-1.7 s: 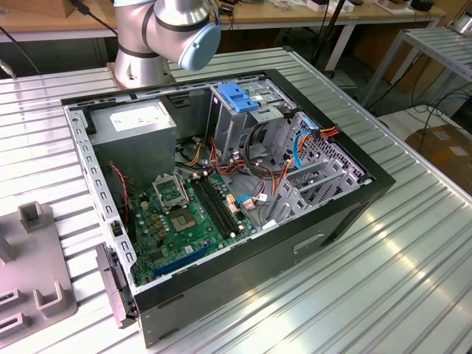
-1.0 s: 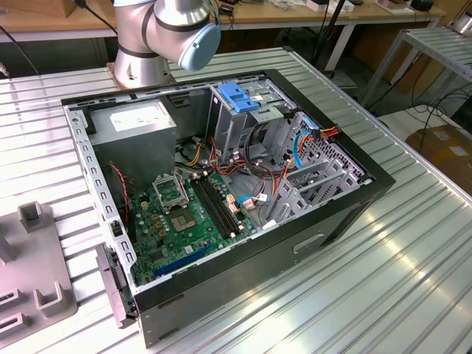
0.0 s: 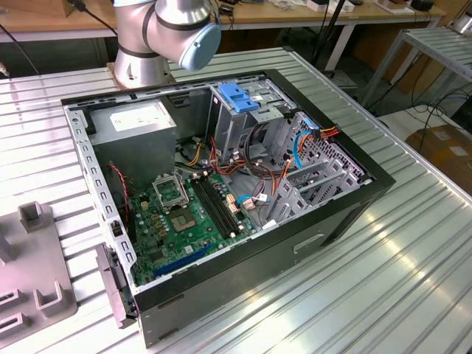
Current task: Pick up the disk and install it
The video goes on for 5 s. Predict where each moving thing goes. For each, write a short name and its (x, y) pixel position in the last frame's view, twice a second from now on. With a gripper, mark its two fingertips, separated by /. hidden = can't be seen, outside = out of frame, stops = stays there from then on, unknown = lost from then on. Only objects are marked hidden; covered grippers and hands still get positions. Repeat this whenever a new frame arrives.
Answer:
hard disk in blue caddy: hidden hidden hidden hidden (0, 59) (2, 55) (7, 51) (22, 50) (36, 49) (48, 47) (64, 46)
gripper: outside outside outside outside outside outside outside outside outside (9, 17)/(13, 31) (29, 16)/(33, 29)

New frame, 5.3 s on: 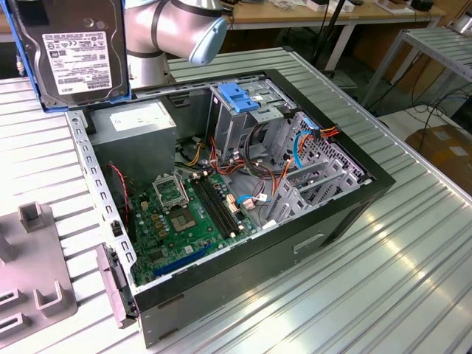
hard disk in blue caddy: (75, 45) (90, 43) (108, 41) (129, 39) (148, 38) (164, 36) (173, 36) (180, 35) (185, 36) (189, 40) (192, 44)
gripper: (39, 16)/(43, 29) (55, 15)/(60, 27) (74, 14)/(80, 26) (98, 13)/(104, 24) (117, 12)/(124, 23) (136, 11)/(143, 22) (150, 11)/(159, 21) (158, 10)/(166, 21) stops

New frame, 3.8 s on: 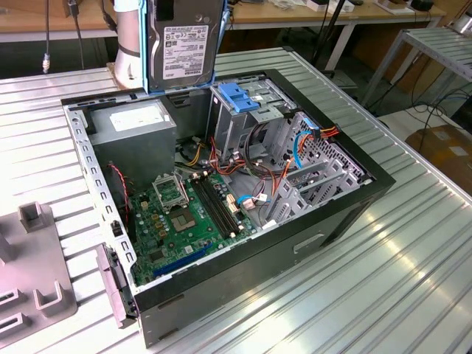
hard disk in blue caddy: (184, 35) (187, 39) (191, 42) (194, 46) (198, 50) (205, 58) (214, 68) (224, 78) (242, 77) (259, 75) (271, 76)
gripper: (158, 10)/(166, 21) (158, 10)/(166, 21) (158, 10)/(167, 21) (162, 14)/(170, 25) (170, 23)/(179, 35) (176, 31)/(186, 43) (188, 44)/(199, 57) (198, 53)/(209, 67) (217, 53)/(229, 66) (236, 52)/(248, 64) (250, 51)/(263, 63)

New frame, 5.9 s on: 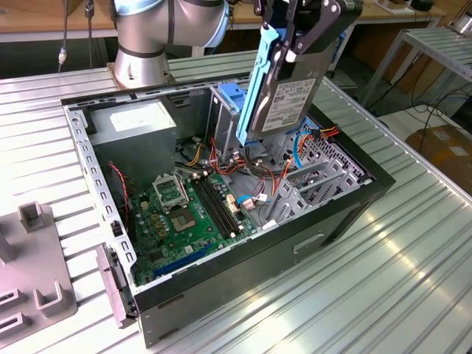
hard disk in blue caddy: (288, 86) (295, 93) (301, 99) (307, 105) (315, 108) (329, 108) (339, 108) (341, 110) (342, 113) (340, 118) (337, 124)
gripper: (269, 63)/(282, 76) (276, 69)/(289, 82) (282, 75)/(296, 89) (289, 81)/(304, 96) (299, 85)/(314, 100) (312, 86)/(327, 100) (327, 86)/(342, 99) (331, 86)/(346, 100) (330, 92)/(345, 105) (329, 97)/(343, 110) (328, 103)/(342, 116)

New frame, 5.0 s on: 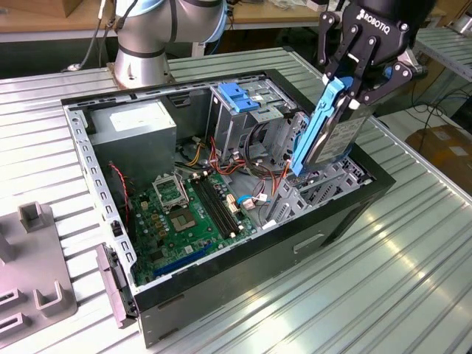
hard disk in blue caddy: (337, 124) (335, 129) (333, 133) (332, 136) (330, 140) (328, 143) (327, 147) (324, 151) (322, 156) (319, 161) (317, 165)
gripper: (328, 103)/(342, 116) (327, 109)/(340, 122) (325, 114)/(338, 127) (324, 117)/(337, 130) (322, 121)/(335, 134) (321, 124)/(334, 137) (319, 128)/(332, 141) (318, 132)/(330, 145) (316, 135)/(328, 148) (314, 141)/(325, 154) (311, 147)/(322, 160)

